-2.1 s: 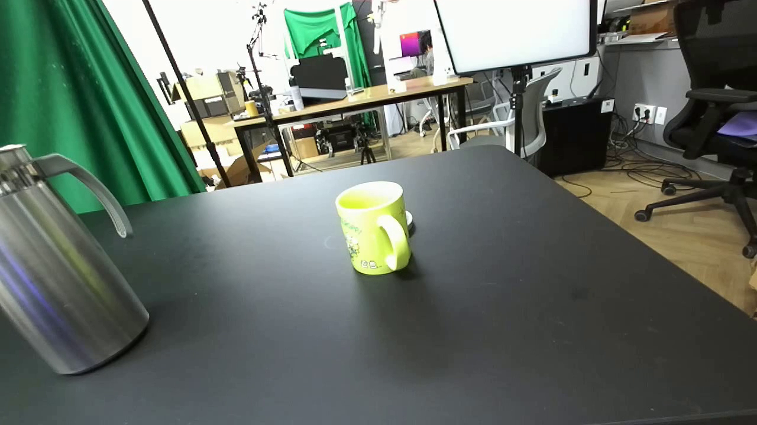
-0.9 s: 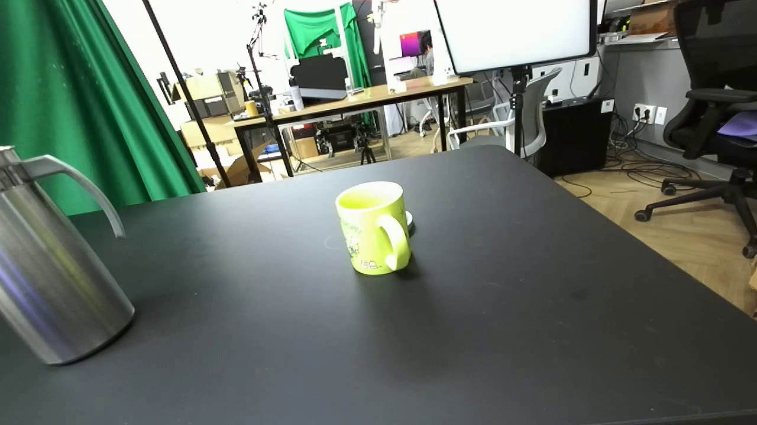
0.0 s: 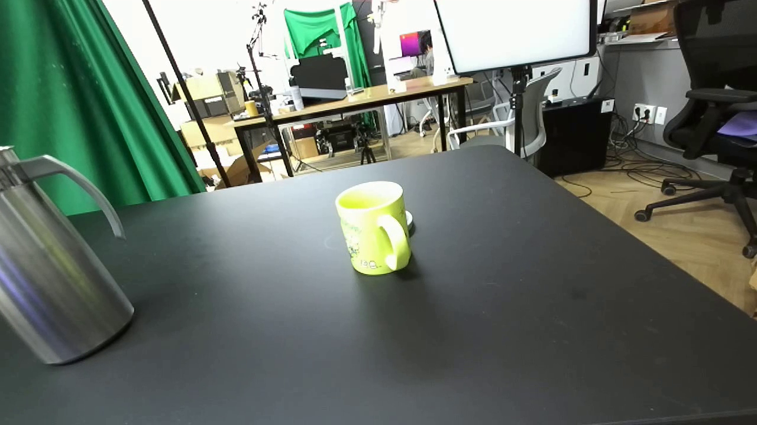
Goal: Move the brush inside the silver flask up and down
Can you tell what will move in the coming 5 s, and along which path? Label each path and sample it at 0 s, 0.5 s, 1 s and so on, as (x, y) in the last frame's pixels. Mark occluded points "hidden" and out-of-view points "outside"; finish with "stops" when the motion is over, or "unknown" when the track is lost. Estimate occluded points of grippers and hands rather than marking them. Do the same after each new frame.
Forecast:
silver flask: (43, 263) (53, 252) (52, 252) (51, 253) (51, 252) (47, 253) (42, 256) (59, 244) (67, 237) (58, 241) (58, 241)

